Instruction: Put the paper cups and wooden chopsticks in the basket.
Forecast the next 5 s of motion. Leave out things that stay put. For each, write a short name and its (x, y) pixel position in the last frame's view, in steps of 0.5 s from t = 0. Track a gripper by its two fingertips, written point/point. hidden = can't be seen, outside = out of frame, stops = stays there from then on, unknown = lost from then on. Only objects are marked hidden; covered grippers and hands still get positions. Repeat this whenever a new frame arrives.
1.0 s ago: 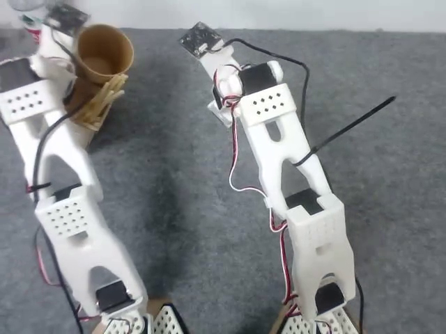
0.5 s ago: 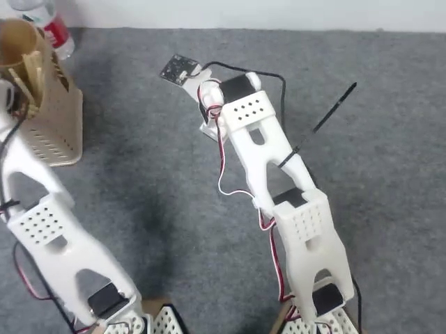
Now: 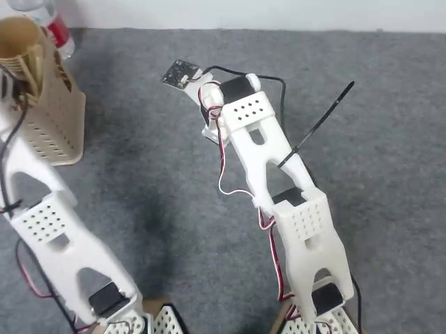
left gripper: (8, 106)/(25, 90) (3, 82)/(28, 52) (15, 70)/(66, 39) (6, 82)/(57, 52) (15, 117)/(75, 97) (41, 145)/(110, 136) (89, 175)/(158, 177) (113, 193)/(170, 193) (131, 207)/(172, 202) (128, 214)/(154, 209) (125, 219)/(140, 214)
right gripper: (217, 141)/(230, 131) (216, 129)/(229, 120) (226, 126)/(239, 117) (235, 93)/(252, 83) (277, 94)/(297, 86) (291, 109)/(313, 101) (318, 150)/(340, 144) (322, 173)/(343, 170) (318, 190)/(337, 189) (313, 212)/(331, 211) (309, 230)/(325, 228)

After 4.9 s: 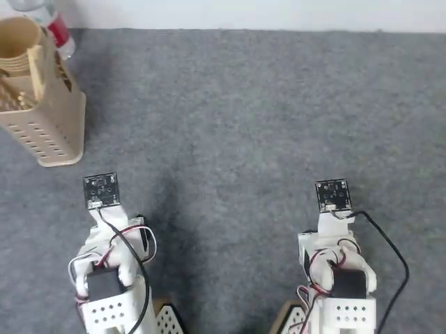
left gripper: (125, 219)/(140, 214) (125, 219)/(140, 214) (125, 219)/(140, 214) (125, 219)/(140, 214) (125, 219)/(139, 215) (125, 219)/(136, 216) (125, 219)/(132, 218) stops

